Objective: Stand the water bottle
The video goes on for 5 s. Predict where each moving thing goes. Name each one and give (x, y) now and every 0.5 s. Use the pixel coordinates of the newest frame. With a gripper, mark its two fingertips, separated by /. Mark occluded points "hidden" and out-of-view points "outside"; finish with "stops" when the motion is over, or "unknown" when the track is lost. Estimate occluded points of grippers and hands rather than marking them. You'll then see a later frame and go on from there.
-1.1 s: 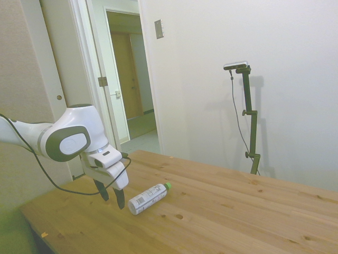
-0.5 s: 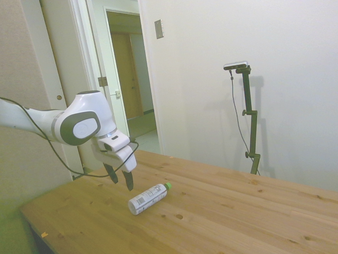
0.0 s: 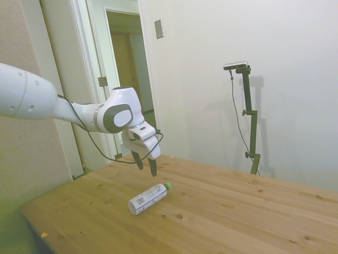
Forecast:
white water bottle with green cap: (149, 198) (149, 198) (149, 198) (149, 199) (150, 199) (153, 197) (162, 180) (174, 160) (186, 158) (194, 159) (195, 163)
gripper: (155, 174)/(143, 168) (171, 180)/(160, 175) (174, 189)/(163, 183) (174, 191)/(163, 186) (173, 191)/(166, 187) (172, 188)/(169, 186) (174, 160)/(171, 159) (182, 139)/(180, 138) (194, 135)/(191, 134) (196, 140)/(195, 138) (197, 145)/(195, 143)

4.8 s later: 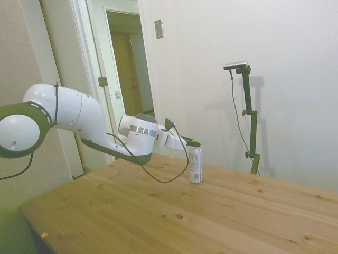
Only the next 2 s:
gripper: (197, 144)/(195, 143) (197, 145)/(195, 143) (195, 148)/(191, 144) (180, 144)/(174, 138) (152, 170)/(145, 163)

